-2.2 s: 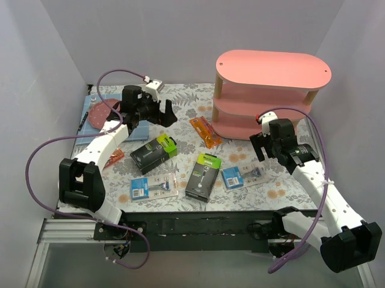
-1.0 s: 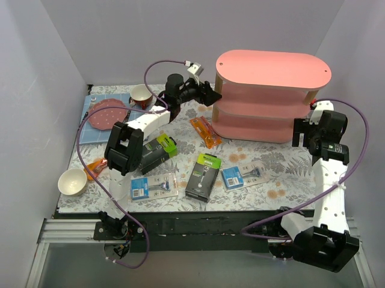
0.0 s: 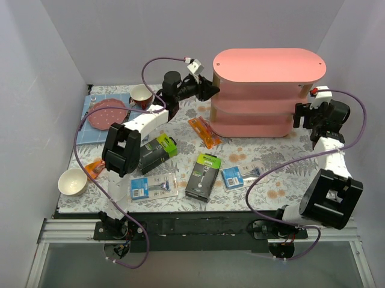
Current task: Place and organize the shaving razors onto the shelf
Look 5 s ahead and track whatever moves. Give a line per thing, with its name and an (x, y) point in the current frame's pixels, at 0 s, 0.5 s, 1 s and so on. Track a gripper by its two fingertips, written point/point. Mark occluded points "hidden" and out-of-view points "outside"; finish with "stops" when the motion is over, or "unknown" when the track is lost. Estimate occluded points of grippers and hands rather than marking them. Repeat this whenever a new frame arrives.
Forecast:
pink three-tier shelf: (265, 91) (252, 89) stops
black and green razor box: (203, 177) (203, 177) (203, 177) (203, 177) (203, 177) (206, 174) (203, 162) (206, 162) (208, 162) stops
blue razor blister pack: (244, 176) (244, 176) (244, 176) (244, 176) (244, 176) (246, 175) (251, 181) stops
robot's left gripper: (214, 85)/(218, 89) (202, 80)/(206, 84) (179, 86)/(192, 95) (176, 136)/(186, 143) (191, 190)/(192, 191) (191, 195)/(192, 195) (187, 149)/(188, 149) (188, 156)/(198, 158) (187, 169)/(197, 169) (194, 158)/(205, 158) (190, 186)/(198, 184)
robot's right gripper: (294, 116)/(314, 113) (288, 112)/(305, 109) (282, 121)/(300, 117) (226, 164)/(232, 149) (209, 155)/(214, 143) (210, 167)/(215, 156) (218, 181)/(225, 170) (217, 156)/(226, 145) (215, 163)/(223, 155) (219, 177)/(226, 170) (221, 172)/(229, 169)

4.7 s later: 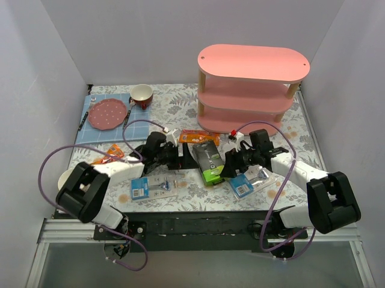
black and green razor box: (209, 163) (210, 163) (209, 161) (209, 159) (208, 158) (208, 157) (203, 155) (202, 156) (204, 155) (206, 154) (212, 150)
robot's left gripper: (187, 167)/(199, 166) (198, 192)/(204, 190) (206, 188)/(213, 184) (205, 185)/(211, 182) (198, 179)/(204, 175) (195, 180)/(202, 176) (197, 180)/(203, 175) (195, 179)/(200, 174) (197, 175)/(198, 174) (200, 171)/(201, 171) (203, 176)/(209, 173)
robot's right gripper: (220, 175)/(229, 169) (221, 177)/(227, 176) (218, 176)/(224, 176) (218, 176)/(223, 176) (214, 178)/(219, 178) (212, 178)/(217, 179) (205, 177)/(210, 177) (206, 177)/(211, 177) (211, 174)/(219, 177) (205, 167)/(213, 175) (209, 165)/(213, 169)

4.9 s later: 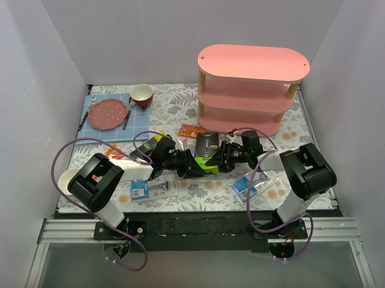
black and green razor box: (207, 153) (234, 138) (258, 124) (260, 123) (263, 122) (264, 120) (264, 114) (263, 113) hidden hidden (263, 113)
black and green razor box: (153, 151) (153, 151) (153, 151) (153, 151) (153, 151) (153, 151) (153, 151) (153, 152) (153, 152) (153, 152) (182, 157)
robot's left gripper: (203, 175)/(206, 173) (210, 170)/(215, 169) (217, 166)/(222, 166) (222, 163)/(227, 163) (222, 162)/(227, 163) (219, 165)/(224, 166) (215, 166)/(221, 168) (198, 152)/(212, 163) (136, 137)/(154, 144) (136, 145)/(150, 148) (183, 148)/(189, 154)
robot's right gripper: (206, 164)/(210, 168) (236, 152)/(240, 156) (255, 133)/(258, 138) (263, 131)/(268, 139) (271, 130)/(278, 138) (266, 149)/(266, 149) (270, 131)/(270, 131) (261, 146)/(273, 152) (236, 152)/(249, 147) (204, 140)/(215, 131) (213, 153)/(225, 143)

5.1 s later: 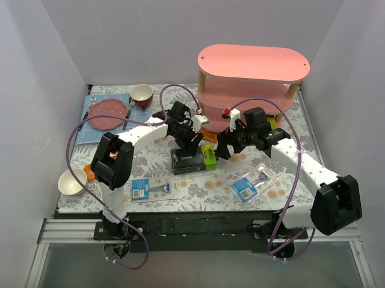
black and green razor box: (193, 159) (194, 159) (194, 159) (186, 153) (186, 151) (186, 151) (186, 152) (186, 151) (186, 147) (182, 147) (180, 149)
robot's left gripper: (189, 146)/(195, 154) (183, 157)/(186, 161) (186, 188)/(187, 188) (177, 165)/(178, 165) (176, 166)/(184, 164) (184, 176)/(190, 171) (184, 178)/(190, 172) (186, 175)/(188, 173) (185, 167)/(186, 166) (187, 169)/(188, 168) (185, 170)/(188, 169)
robot's right gripper: (215, 154)/(228, 144) (209, 154)/(221, 146) (204, 155)/(214, 145) (197, 174)/(204, 165) (202, 163)/(212, 153) (199, 162)/(210, 156) (192, 161)/(201, 159) (190, 164)/(200, 163) (194, 163)/(204, 162) (187, 155)/(196, 161) (188, 160)/(197, 165)

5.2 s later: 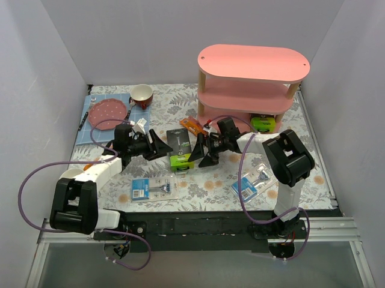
black and green razor box: (180, 149) (180, 149) (180, 149) (181, 146) (180, 145) (187, 144) (205, 137) (218, 129) (219, 125) (222, 127) (221, 127)
robot's left gripper: (167, 154)/(173, 150) (177, 177)/(182, 171) (180, 172)/(183, 169) (181, 167)/(181, 166) (182, 166)/(183, 165) (184, 165)/(186, 162) (184, 151)/(187, 152) (188, 153)/(192, 153) (198, 154)/(202, 155) (214, 156)/(215, 156) (215, 151)/(216, 151)
robot's right gripper: (189, 160)/(199, 165) (189, 159)/(199, 163) (189, 159)/(199, 163) (188, 159)/(199, 163) (180, 154)/(190, 160) (187, 157)/(193, 159) (212, 148)/(217, 152) (222, 137)/(226, 143) (220, 129)/(227, 138) (222, 135)/(231, 143) (223, 136)/(230, 142)

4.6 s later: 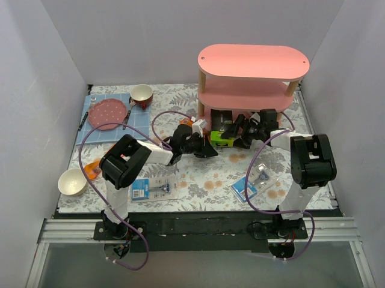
black and green razor box: (222, 127) (221, 127) (220, 131) (220, 132) (220, 132) (218, 130) (216, 123) (215, 117) (215, 115) stops
robot's left gripper: (217, 153)/(218, 154) (215, 151)/(216, 151) (207, 152)/(214, 154) (204, 151)/(213, 156) (205, 151)/(214, 156) (207, 148)/(216, 152) (206, 139)/(215, 141) (202, 133)/(212, 135) (204, 132)/(213, 134) stops
robot's right gripper: (222, 135)/(231, 143) (223, 135)/(231, 142) (227, 146)/(238, 149) (222, 150)/(232, 138) (225, 154)/(232, 139) (230, 153)/(238, 141) (224, 140)/(232, 128) (220, 138)/(228, 127) (222, 137)/(232, 125) (221, 136)/(229, 124) (222, 134)/(231, 121)

